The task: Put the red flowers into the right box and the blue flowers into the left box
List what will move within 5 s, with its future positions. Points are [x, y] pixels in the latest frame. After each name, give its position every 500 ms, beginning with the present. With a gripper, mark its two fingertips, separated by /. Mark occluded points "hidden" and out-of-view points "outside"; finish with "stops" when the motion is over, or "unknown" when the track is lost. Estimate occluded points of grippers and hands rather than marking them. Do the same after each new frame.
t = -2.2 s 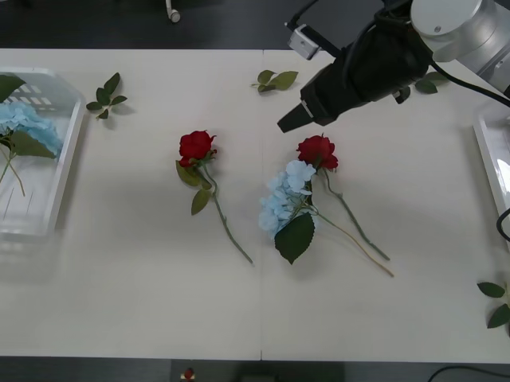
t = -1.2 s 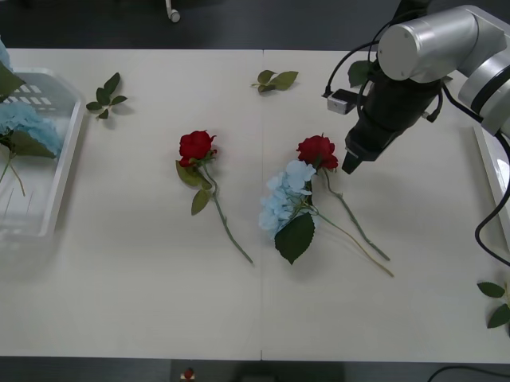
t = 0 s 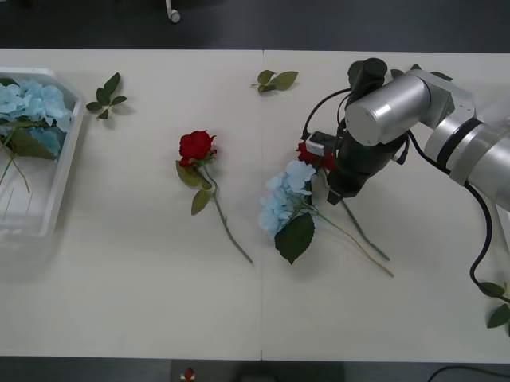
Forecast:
red rose with bare stem: [331, 181] [331, 181] [331, 181] [331, 181] [334, 173] [347, 158] [461, 99] hidden hidden hidden hidden
red rose with leaves: [207, 183] [207, 183] [207, 183] [207, 183] [207, 183] [207, 183] [207, 183] [207, 183] [211, 175] [219, 163] [210, 130]
robot's left gripper: outside [6, 163]/outside [109, 152]/[78, 151] [174, 188]/[132, 185] [211, 186]/[164, 186] [224, 187]/[180, 193] [233, 197]/[192, 201] [233, 199]/[196, 203] [224, 200]/[205, 202] [216, 194]/[215, 194] [198, 146]/[197, 146]
robot's right gripper: [331, 199]/[352, 170] [335, 200]/[356, 172] [328, 198]/[349, 170] [330, 192]/[343, 172] [334, 182]/[334, 182] [344, 167]/[344, 167] [488, 126]/[488, 126] outside outside outside outside

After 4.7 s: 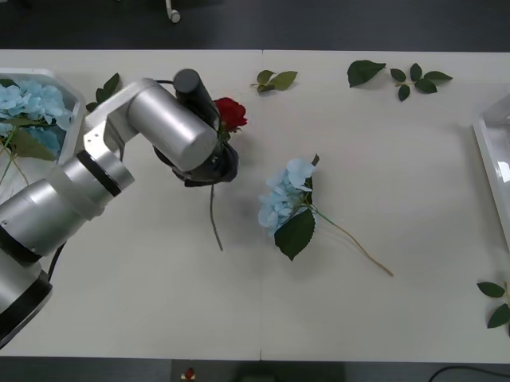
red rose with leaves: [222, 158] [203, 111] [202, 76] [223, 59] [239, 65] [241, 67] [241, 67] [241, 67] [242, 69] [245, 73] [279, 76]
robot's left gripper: [218, 173]/[217, 173] [199, 133]/[198, 133] [203, 104]/[203, 104] [229, 71]/[229, 71] [248, 85]/[247, 85] [247, 84]/[247, 85] [247, 84]/[247, 85] [247, 85]/[247, 85] [248, 84]/[247, 85] [251, 79]/[245, 89] [245, 73]/[237, 85]
robot's right gripper: outside [490, 141]/outside [413, 164]/[432, 135] [387, 181]/[387, 166] [349, 180]/[335, 176] [286, 166]/[275, 166] [240, 149]/[231, 154] [217, 127]/[213, 133] [213, 127]/[213, 127] [215, 127]/[215, 128] [261, 143]/[261, 143]

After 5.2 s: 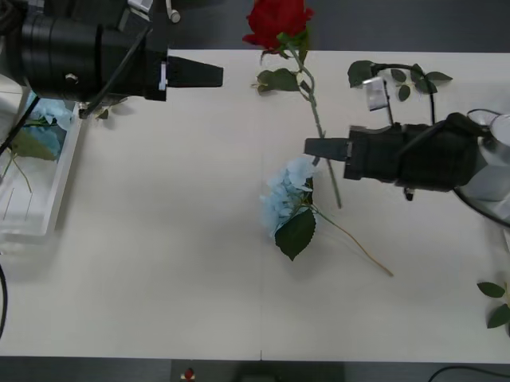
red rose with leaves: [296, 78] [404, 100] [496, 103] hidden hidden [504, 151] hidden hidden hidden [504, 151] [504, 151]
robot's left gripper: [220, 76]/[212, 77] [141, 116]/[141, 80] [108, 115]/[108, 75] [99, 124]/[100, 83] stops
robot's right gripper: [303, 144]/[304, 144] [428, 154]/[428, 154] outside outside outside outside [472, 158]/[500, 132] [417, 190]/[432, 150] [355, 210]/[367, 172] [353, 222]/[370, 185] [332, 236]/[350, 200]

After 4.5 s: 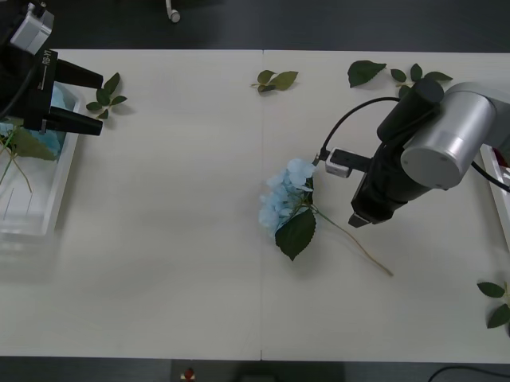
blue hydrangea with dark leaf: [304, 210] [304, 210] [304, 210] [304, 210] [322, 161] [330, 112] [299, 67] [273, 29] [265, 20] [257, 11] [255, 8]
robot's left gripper: [99, 125]/[100, 84] [99, 125]/[100, 84] [99, 125]/[100, 84] [99, 125]/[100, 84] [99, 125]/[100, 84] [99, 125]/[100, 84] [99, 120]/[101, 80] [101, 94]/[103, 87] [165, 102]/[161, 107] [222, 123]/[213, 127] [246, 122]/[237, 125]
robot's right gripper: [353, 222]/[370, 185] [332, 236]/[350, 200] [317, 234]/[334, 207] [323, 221]/[323, 221] [336, 198]/[336, 197] [343, 132]/[343, 132] [296, 74]/[296, 74] [258, 43]/[258, 43] [239, 23]/[239, 23] [238, 22]/[238, 22] [239, 19]/[239, 19]

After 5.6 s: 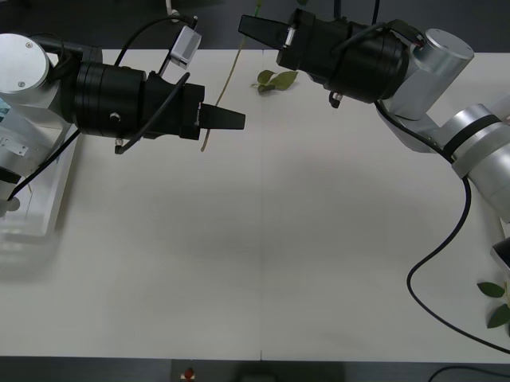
blue hydrangea with dark leaf: [256, 10] [245, 12] [182, 10] [2, 4] [2, 38] hidden [16, 114] [14, 118] stops
robot's left gripper: [243, 121]/[243, 121] [243, 119]/[243, 119] [180, 96]/[180, 96] [15, 94]/[15, 94] outside outside outside outside outside outside [62, 169]/[64, 126]
robot's right gripper: [239, 19]/[239, 19] [235, 30]/[238, 30] [249, 31]/[253, 31] [274, 88]/[276, 76] [305, 156]/[305, 131] [304, 154]/[306, 126] [324, 167]/[320, 135] stops

